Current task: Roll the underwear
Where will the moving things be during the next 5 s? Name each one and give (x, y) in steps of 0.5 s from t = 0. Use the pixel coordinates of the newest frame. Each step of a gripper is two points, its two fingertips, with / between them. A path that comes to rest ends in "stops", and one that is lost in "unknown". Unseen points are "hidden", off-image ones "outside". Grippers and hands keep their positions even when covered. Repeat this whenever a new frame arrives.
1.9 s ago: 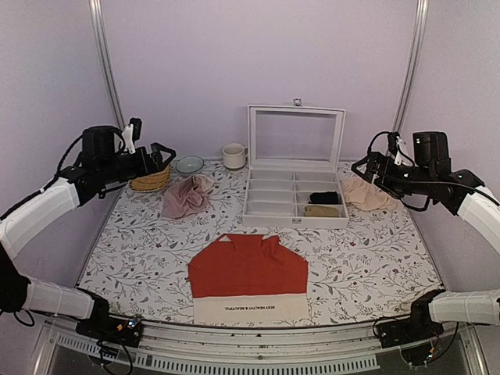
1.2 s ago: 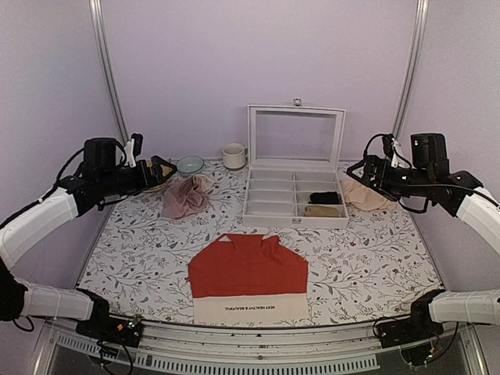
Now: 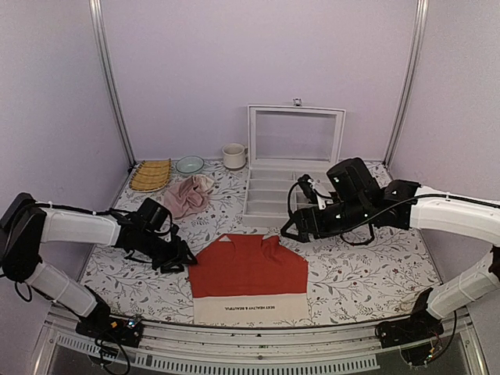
red underwear with cream waistband: (249, 281) (249, 281) (249, 281) (249, 281) (249, 281) (248, 280) (249, 278) (256, 278) (259, 279) (262, 280) (267, 282)
robot's left gripper: (185, 269)/(197, 263) (194, 268)/(194, 268) (192, 265)/(192, 265) (192, 264)/(192, 264) (193, 264)/(193, 264) (192, 264)/(192, 264) (197, 247)/(197, 247) (214, 247)/(214, 247) (232, 247)/(232, 247) (255, 247)/(255, 247) (275, 249)/(275, 249)
robot's right gripper: (282, 233)/(304, 229) (247, 261)/(268, 251) (205, 299)/(219, 287) (179, 317)/(189, 308) (185, 319)/(193, 312) (190, 314)/(190, 313) (199, 312)/(199, 311) (215, 310)/(216, 309) (226, 300)/(227, 300) (253, 303)/(254, 303) (268, 302)/(268, 302)

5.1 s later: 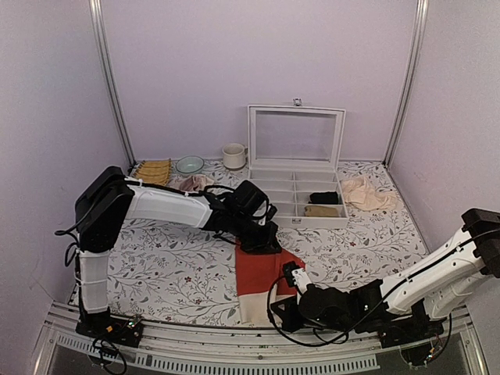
robot's left gripper: (280, 251)/(280, 251) (287, 252)/(287, 252) (293, 254)/(293, 254) (296, 257)/(296, 257) (298, 261)/(298, 261) (296, 260)/(301, 260) (297, 247)/(304, 246) (296, 262)/(303, 261) (295, 265)/(301, 265) (287, 262)/(294, 262) (287, 266)/(293, 266)
robot's right gripper: (271, 305)/(272, 305) (288, 303)/(288, 302) (289, 307)/(289, 307) (295, 310)/(295, 310) (297, 312)/(298, 312) (293, 313)/(301, 312) (307, 295)/(318, 295) (321, 294)/(331, 295) (317, 301)/(328, 301) (299, 312)/(310, 312) (292, 313)/(301, 315)

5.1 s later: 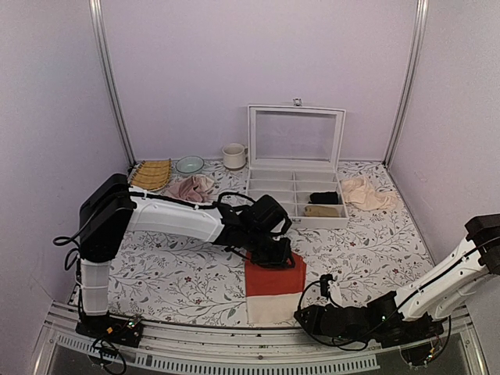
red underwear with cream waistband: (274, 284) (274, 284) (274, 284) (274, 284) (272, 285) (270, 285) (266, 284) (257, 282) (242, 280) stops
robot's left gripper: (287, 266)/(294, 265) (300, 259)/(307, 258) (297, 264)/(307, 264) (297, 262)/(308, 263) (293, 263)/(304, 263) (283, 262)/(295, 262) (276, 259)/(287, 258) (256, 254)/(265, 253) (241, 250)/(252, 248) (258, 252)/(272, 251) (261, 252)/(278, 252)
robot's right gripper: (294, 314)/(301, 315) (300, 314)/(300, 314) (300, 314)/(300, 314) (298, 315)/(298, 315) (286, 311)/(286, 311) (284, 311)/(285, 311) (293, 315)/(294, 315) (286, 307)/(287, 307) (264, 300)/(264, 299) (273, 305)/(274, 305) (271, 304)/(272, 304)

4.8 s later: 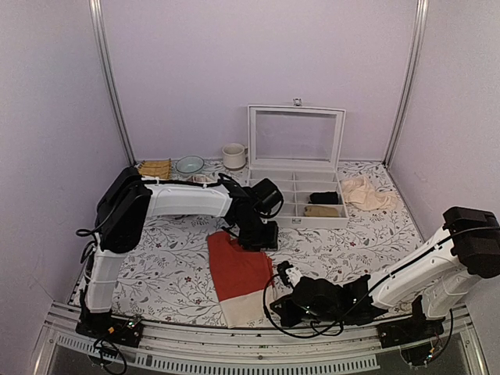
robot's left gripper: (260, 250)/(276, 249) (256, 254)/(272, 255) (253, 255)/(270, 257) (255, 254)/(272, 256) (257, 254)/(274, 256) (259, 259)/(272, 262) (265, 260)/(265, 260) (267, 247)/(267, 247) (249, 244)/(249, 244) (244, 249)/(244, 249) (242, 248)/(242, 248)
robot's right gripper: (272, 304)/(272, 304) (272, 305)/(272, 304) (269, 306)/(270, 305) (272, 307)/(273, 306) (272, 306)/(272, 306) (274, 307)/(274, 307) (276, 309)/(277, 308) (268, 302)/(269, 302) (247, 288)/(247, 288) (239, 299)/(239, 299) (231, 305)/(231, 305)

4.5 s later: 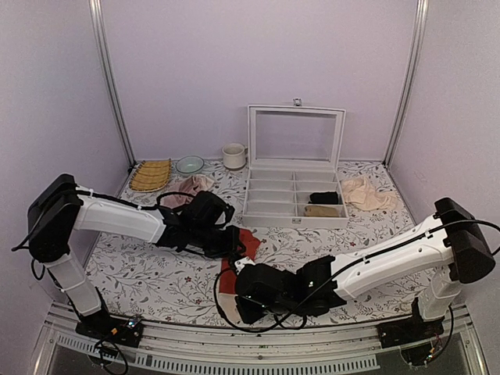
robot's left gripper: (244, 249)/(244, 249) (242, 248)/(242, 248) (238, 253)/(238, 253) (236, 256)/(236, 256) (234, 257)/(234, 257) (229, 258)/(235, 256) (220, 246)/(234, 242) (215, 239)/(229, 235) (233, 217)/(242, 215) (240, 237)/(245, 236) (244, 244)/(248, 243)
robot's right gripper: (238, 300)/(239, 299) (230, 306)/(231, 305) (229, 310)/(229, 310) (221, 311)/(221, 311) (221, 315)/(222, 315) (219, 321)/(225, 317) (218, 320)/(228, 312) (249, 271)/(258, 268) (251, 225)/(251, 225) (260, 222)/(261, 222) (270, 232)/(271, 232)

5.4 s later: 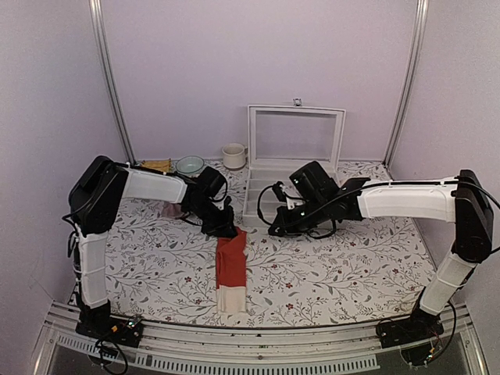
red underwear with cream waistband: (231, 270) (227, 261) (224, 250) (224, 243) (224, 239) stops
robot's left gripper: (232, 236)/(235, 235) (221, 228)/(224, 227) (216, 218)/(220, 218) (222, 209)/(228, 208) (214, 180)/(229, 173) (195, 172)/(219, 161) (173, 177)/(197, 163) (160, 167)/(184, 152) (156, 179)/(180, 165) (157, 193)/(180, 177) (159, 197)/(181, 181)
robot's right gripper: (270, 231)/(271, 231) (262, 213)/(263, 213) (259, 214)/(260, 213) (256, 218)/(259, 218) (250, 239)/(253, 238) (250, 242)/(253, 241) (248, 253)/(251, 252) (240, 274)/(242, 272) (228, 278)/(231, 277) (235, 280)/(244, 272) (236, 277)/(243, 265)

